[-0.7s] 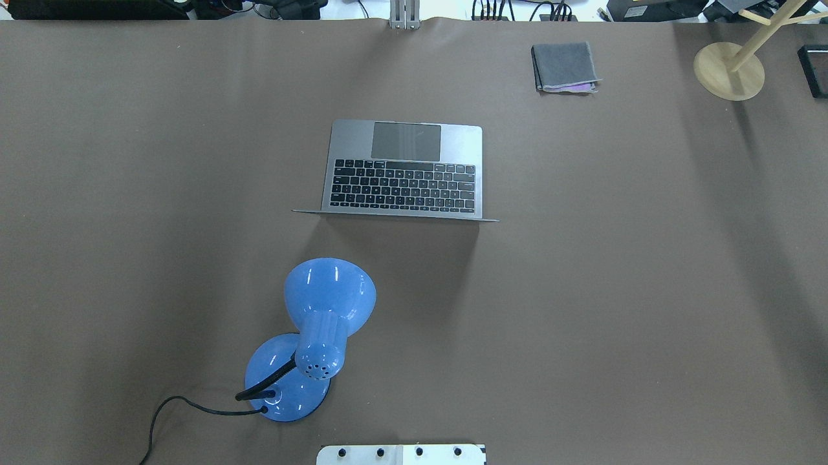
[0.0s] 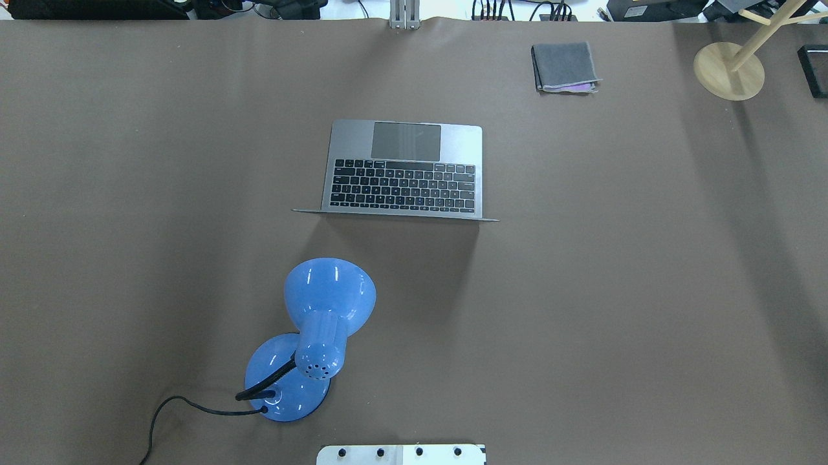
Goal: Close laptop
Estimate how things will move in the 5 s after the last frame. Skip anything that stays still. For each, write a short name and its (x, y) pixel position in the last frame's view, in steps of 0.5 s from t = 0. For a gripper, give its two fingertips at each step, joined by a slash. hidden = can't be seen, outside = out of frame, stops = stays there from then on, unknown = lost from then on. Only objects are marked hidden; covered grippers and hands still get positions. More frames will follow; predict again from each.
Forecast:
robot's left gripper: outside outside outside outside outside (52, 205)/(92, 200) (225, 228)/(225, 228) (281, 236)/(281, 236) (305, 236)/(305, 236) (315, 227)/(315, 227) (329, 189)/(329, 189)
robot's right gripper: outside outside outside outside (769, 213)/(815, 211) (625, 244)/(662, 250) (547, 278)/(547, 278) (502, 278)/(502, 278) (485, 262)/(485, 262) (478, 241)/(478, 241) (475, 215)/(475, 215)

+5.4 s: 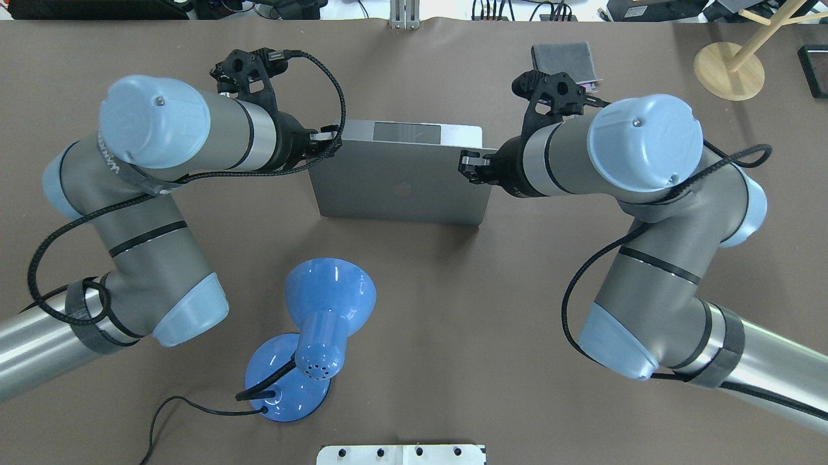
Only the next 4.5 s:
robot's left gripper: (331, 152)/(331, 152) (340, 129)/(340, 129) (333, 123)/(333, 123) (332, 131)/(332, 131) (275, 83)/(275, 83) (69, 68)/(69, 68) outside outside outside outside
robot's right gripper: (472, 178)/(472, 178) (468, 143)/(468, 143) (464, 136)/(464, 136) (466, 142)/(466, 142) (517, 94)/(517, 94) (692, 100)/(692, 100) outside outside outside outside

